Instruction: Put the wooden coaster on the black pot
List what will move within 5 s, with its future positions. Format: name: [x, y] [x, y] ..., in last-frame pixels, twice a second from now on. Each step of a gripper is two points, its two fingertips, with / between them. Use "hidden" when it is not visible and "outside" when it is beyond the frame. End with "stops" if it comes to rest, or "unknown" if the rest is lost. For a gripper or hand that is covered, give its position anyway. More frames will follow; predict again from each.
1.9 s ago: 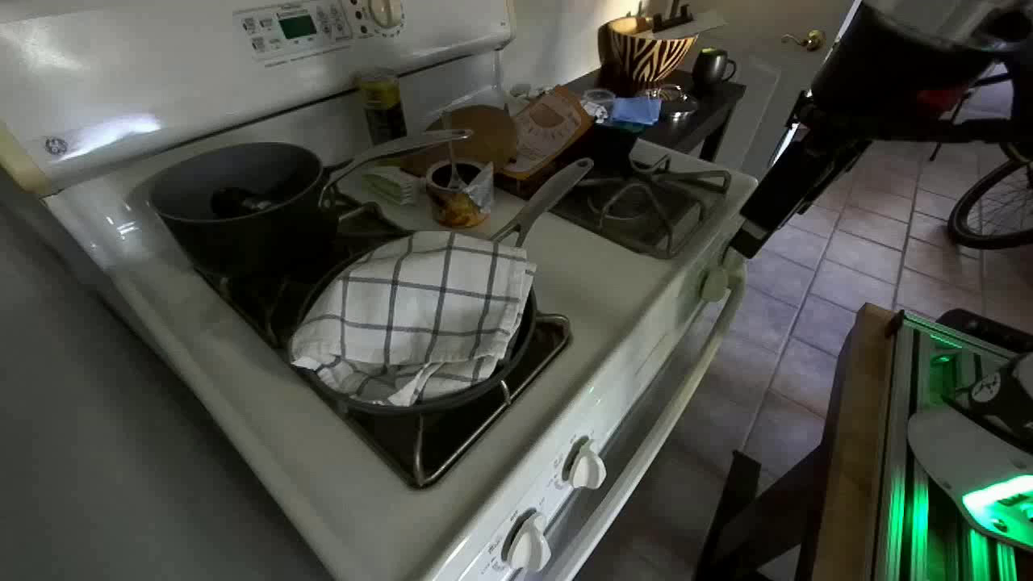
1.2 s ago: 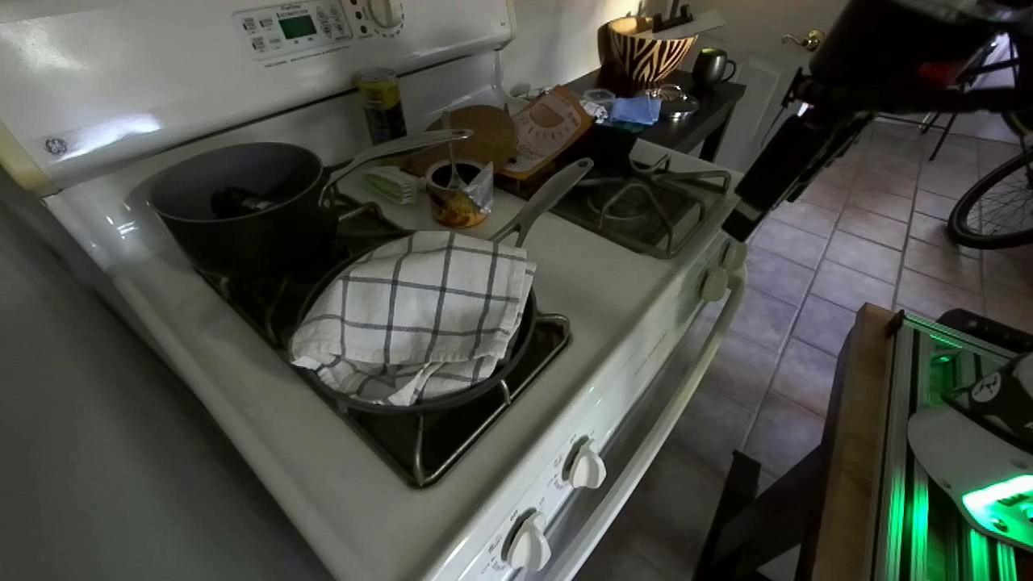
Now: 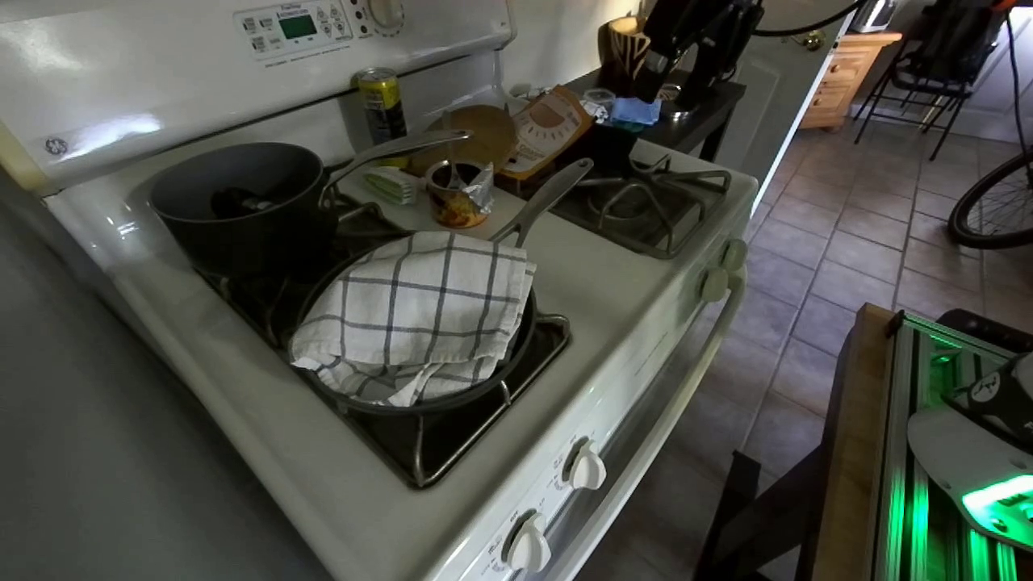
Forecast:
gripper: [680, 109]/[643, 103] [633, 45]/[595, 33] [604, 20]/[569, 18] [600, 14]/[565, 8] outside [569, 57]/[536, 41] [525, 80]/[489, 62] [519, 88]/[484, 72] [509, 115]/[476, 100] [498, 127]/[476, 116] [482, 115]/[477, 111]

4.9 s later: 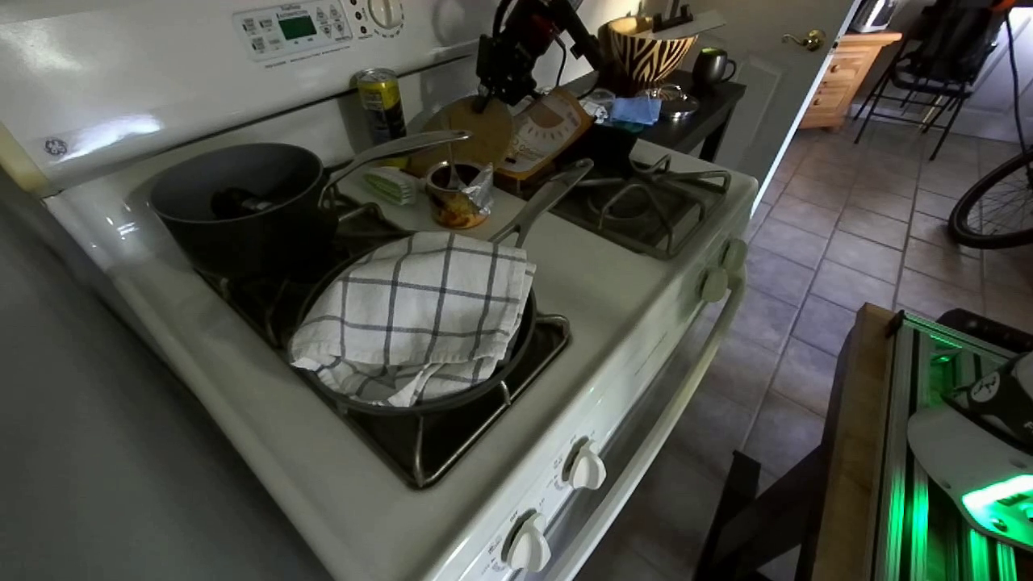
round wooden coaster: [460, 137] [461, 97] [497, 31] [463, 8] [335, 31] [286, 31] [277, 48] [267, 81] [256, 114] [250, 144] [241, 161]
gripper: [484, 118]/[478, 114] [481, 65]/[476, 60] outside outside outside [335, 1]/outside [351, 24]/[342, 11] [334, 87]/[324, 76] [317, 89]/[306, 78] [304, 114]/[294, 103] [299, 137]/[288, 127]

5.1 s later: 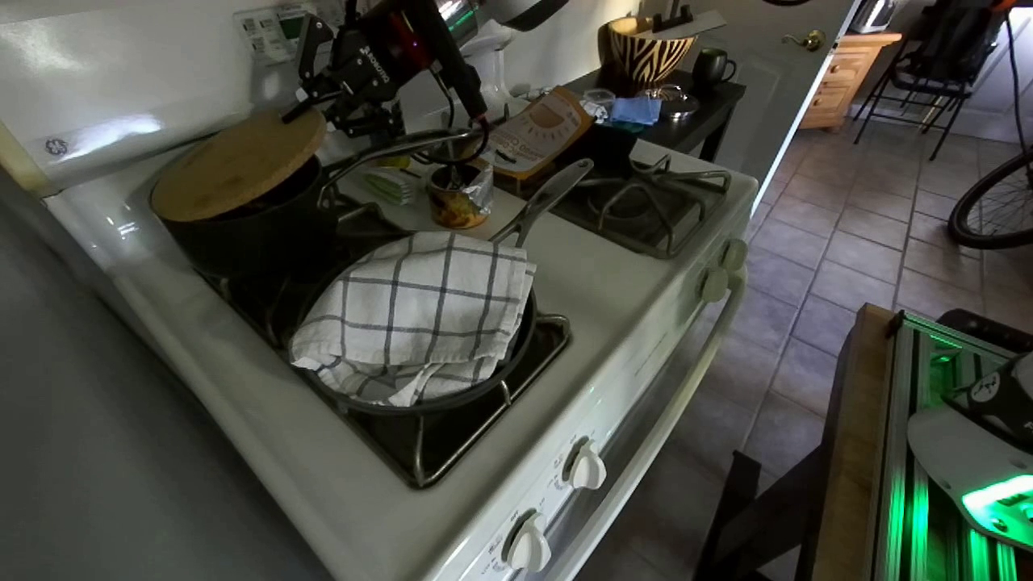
gripper: [298, 137]/[287, 127] [320, 150]/[279, 110] [344, 155]/[279, 105] [359, 149]/[289, 107] [377, 140]/[302, 104] [378, 109]/[302, 84] [378, 149]/[301, 135] [356, 139]/[281, 132] [354, 142]/[286, 137] [335, 160]/[267, 155] [325, 167]/[256, 164]

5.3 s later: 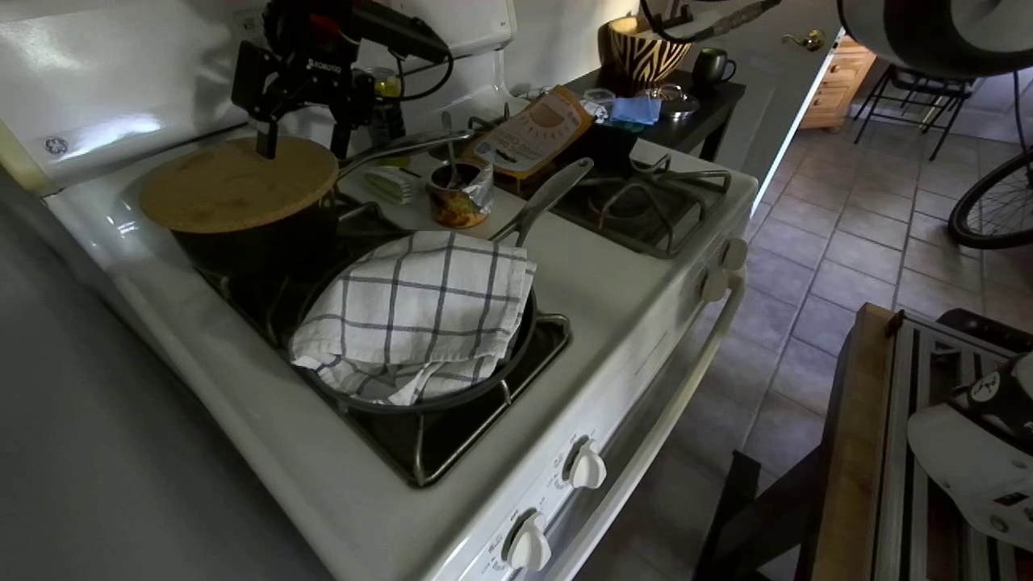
gripper: [336, 159]/[271, 160] [320, 55]/[245, 43] outside outside [328, 44]/[265, 64] [323, 42]/[286, 64] [323, 82]/[333, 110] [239, 116]/[237, 173] [238, 124]/[237, 182] [227, 112]/[227, 177] [256, 139]/[256, 203]

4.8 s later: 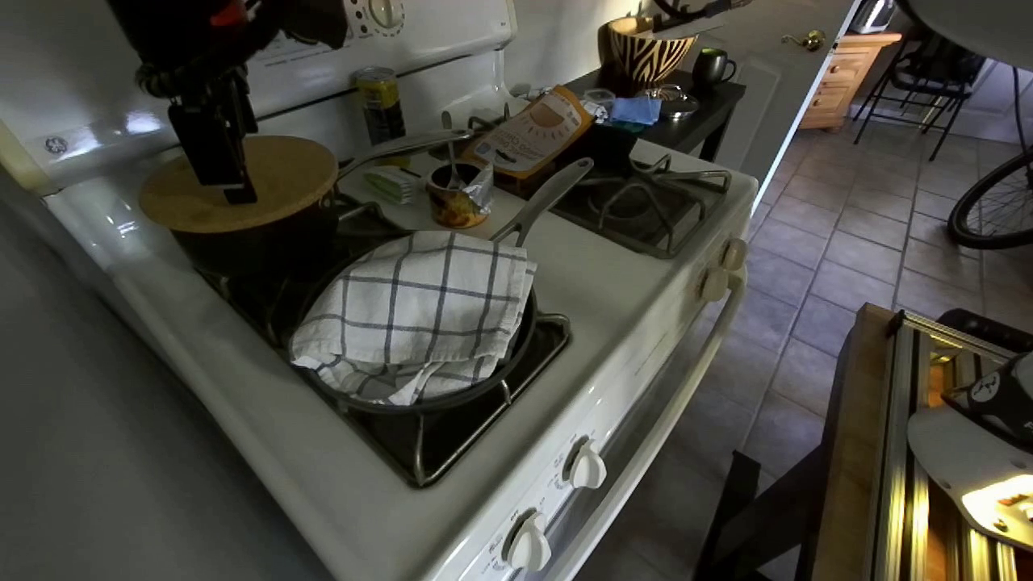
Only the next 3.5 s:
gripper: [246, 131]/[246, 196] [258, 143]/[259, 207] [264, 150]/[267, 214] [252, 155]/[257, 221] [262, 154]/[268, 218] [266, 148]/[272, 213] [237, 135]/[247, 202] outside

